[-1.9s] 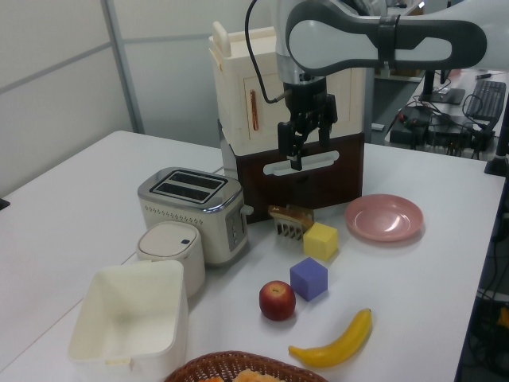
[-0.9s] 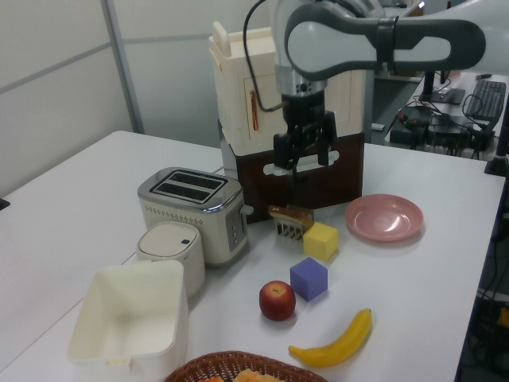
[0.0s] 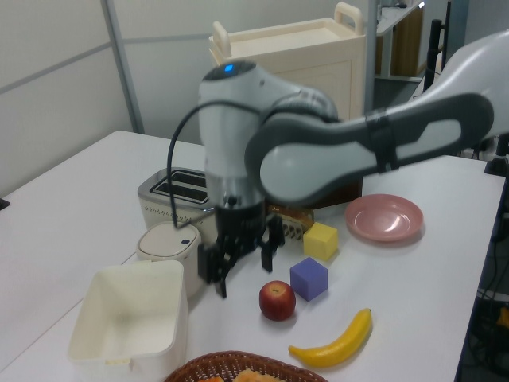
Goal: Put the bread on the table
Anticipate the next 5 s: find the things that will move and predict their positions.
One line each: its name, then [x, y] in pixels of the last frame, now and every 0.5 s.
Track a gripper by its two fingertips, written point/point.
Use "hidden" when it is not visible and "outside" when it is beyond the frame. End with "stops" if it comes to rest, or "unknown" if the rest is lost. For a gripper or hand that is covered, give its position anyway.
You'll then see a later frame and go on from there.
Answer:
small bread roll: [211, 380] [211, 380] [211, 380] hidden hidden hidden hidden hidden hidden hidden [220, 306]
gripper: [265, 273]/[223, 296] [234, 327]/[188, 346] [245, 352]/[194, 359] outside outside outside outside outside outside outside [217, 343]/[210, 345]

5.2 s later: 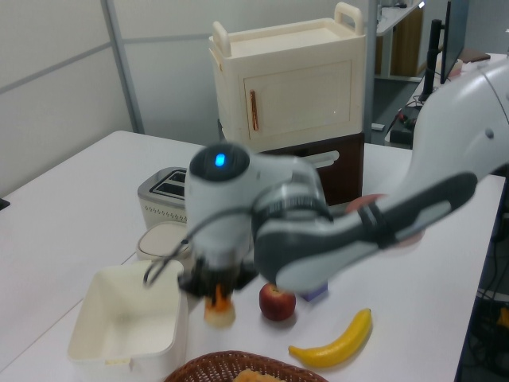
small bread roll: [220, 306] [233, 250] [235, 251] [231, 291] [225, 313] stops
gripper: [221, 302]/[214, 304] [237, 245]/[231, 246] [241, 245]/[229, 246] [255, 241]/[213, 242] [264, 226]/[222, 230] [312, 192]/[275, 212] [312, 192]/[275, 212] [312, 192]/[275, 212] [332, 154]/[302, 174] [340, 135]/[313, 151] [332, 145]/[305, 163]

